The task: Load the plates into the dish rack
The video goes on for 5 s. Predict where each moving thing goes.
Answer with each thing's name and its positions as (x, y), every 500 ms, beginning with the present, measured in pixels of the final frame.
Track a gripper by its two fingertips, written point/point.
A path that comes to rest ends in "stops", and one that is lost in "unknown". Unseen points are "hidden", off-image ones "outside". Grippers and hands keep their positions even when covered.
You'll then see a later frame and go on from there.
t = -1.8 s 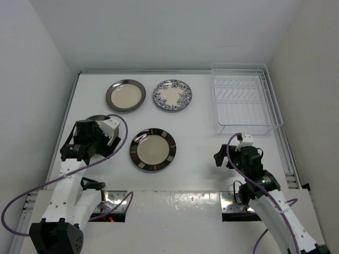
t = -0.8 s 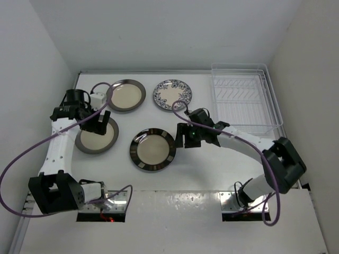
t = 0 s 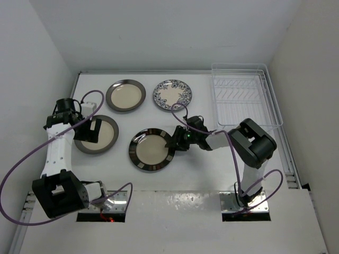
cream plate with dark striped rim: (152, 149) (154, 141) (173, 103) (235, 66) (251, 76) (264, 79) (266, 69) (261, 75) (259, 79) stops
robot's left gripper: (79, 137)/(97, 141) (78, 133)/(96, 137) (78, 127)/(96, 131) (82, 120)/(99, 124) (95, 96)/(112, 104) (108, 99)/(122, 107) (109, 100)/(123, 107) (109, 100)/(123, 107) (109, 101)/(123, 108) (110, 101)/(123, 108) (85, 102)/(102, 104)
robot's right gripper: (167, 147)/(171, 149) (169, 141)/(169, 141) (188, 100)/(188, 100) (259, 63)/(259, 63) (277, 67)/(278, 67) (277, 69)/(278, 69) (279, 58)/(279, 58) (273, 62)/(273, 62) (266, 72)/(267, 72) (264, 66)/(279, 65) (235, 60)/(255, 55)

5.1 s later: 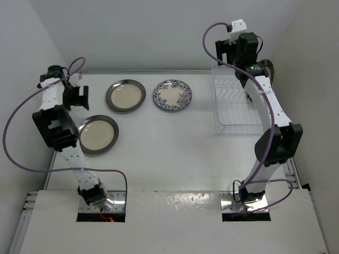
cream plate with gray rim: (96, 134) (96, 134) (106, 137) (113, 132) (129, 117) (138, 115) (145, 113) (169, 93) (240, 58) (261, 69) (256, 73)
robot's left gripper: (72, 109)/(89, 109) (74, 137)/(88, 133) (85, 141)/(87, 140) (94, 133)/(95, 132) (117, 105)/(118, 105) (131, 101)/(131, 102) (134, 98)/(135, 99) (118, 80)/(132, 86) (99, 81)/(116, 86) (99, 83)/(116, 88) (102, 83)/(119, 89)
robot's right gripper: (222, 54)/(242, 49) (190, 82)/(207, 77) (180, 86)/(196, 79) (170, 92)/(184, 84) (153, 111)/(162, 105) (158, 111)/(165, 110) (158, 111)/(159, 111) (185, 92)/(185, 92) (253, 61)/(253, 61) (274, 68)/(275, 68) (270, 73)/(270, 73)

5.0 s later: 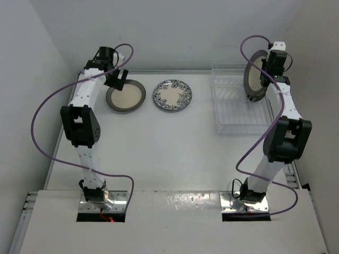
cream plate with gray rim: (256, 74) (252, 76) (246, 76) (242, 80) stops
cream plate with gray rim: (126, 95) (126, 95) (126, 95) (126, 95) (126, 95) (126, 95) (128, 96) (133, 97) (125, 85) (134, 84) (151, 86)
robot's left gripper: (102, 83)/(118, 89) (101, 84)/(118, 91) (101, 85)/(118, 91) (101, 86)/(118, 92) (100, 87)/(116, 93) (99, 106)/(113, 104) (110, 102)/(118, 99) (116, 100)/(116, 100) (104, 81)/(104, 80) (121, 78)/(121, 78) (133, 78)/(134, 78)
robot's right gripper: (270, 73)/(270, 73) (263, 76)/(263, 76) (258, 76)/(258, 76) (253, 82)/(253, 82) (246, 83)/(262, 85) (244, 67)/(265, 70) (231, 64)/(252, 64) (224, 64)/(246, 62) (180, 79)/(196, 72) (158, 88)/(169, 85) (166, 89)/(177, 89)

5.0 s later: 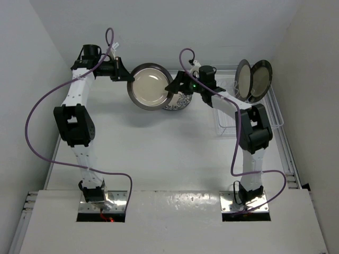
cream plate with gray rim: (150, 86) (154, 86) (156, 89) (190, 71) (241, 65) (240, 71) (234, 78) (232, 82) stops
robot's left gripper: (133, 79)/(134, 78) (138, 78)/(138, 78) (136, 78)/(142, 78) (115, 74)/(130, 75) (106, 80)/(122, 81) (106, 82)/(122, 83) (106, 82)/(122, 83) (106, 83)/(122, 84) (106, 83)/(122, 84) (107, 83)/(122, 84) (114, 89)/(129, 94)
robot's right gripper: (166, 88)/(177, 89) (164, 89)/(172, 90) (166, 90)/(167, 90) (200, 74)/(201, 75) (252, 67)/(254, 67) (250, 70)/(252, 70) (245, 76)/(247, 76) (239, 83)/(241, 83) (236, 75)/(250, 76) (232, 57)/(253, 58) (185, 88)/(199, 95)

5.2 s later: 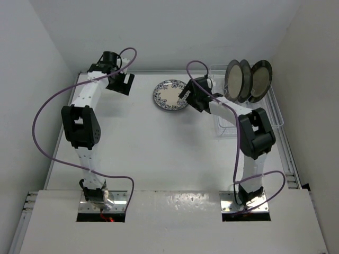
blue floral plate: (173, 95) (173, 95) (173, 95) (170, 92) (176, 90) (184, 87) (206, 62) (237, 62) (228, 70) (218, 77) (222, 74)
robot's right gripper: (182, 95)/(194, 104) (184, 96)/(192, 106) (184, 96)/(189, 103) (185, 99)/(185, 99) (193, 90)/(193, 90) (200, 83)/(200, 83) (224, 61)/(224, 61) (254, 61)/(254, 61) (248, 65)/(249, 65) (234, 68)/(234, 68) (237, 61)/(237, 61)

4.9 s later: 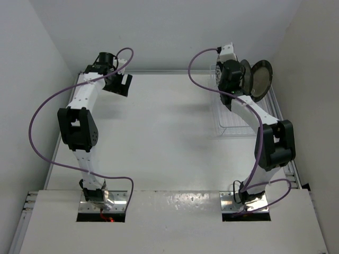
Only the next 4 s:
blue floral plate: (221, 74) (225, 74) (223, 77) (221, 82) stops
robot's left gripper: (110, 90)/(126, 95) (110, 90)/(126, 95) (110, 89)/(126, 94) (110, 89)/(126, 94) (110, 89)/(126, 94) (109, 89)/(125, 94) (105, 95)/(120, 100) (111, 110)/(125, 114) (110, 110)/(125, 114)
robot's right gripper: (236, 62)/(236, 62) (240, 60)/(240, 60) (238, 65)/(238, 65) (235, 77)/(235, 77) (232, 75)/(238, 75) (243, 66)/(264, 70) (248, 122)/(264, 134) (250, 140)/(262, 155) (250, 143)/(261, 160)

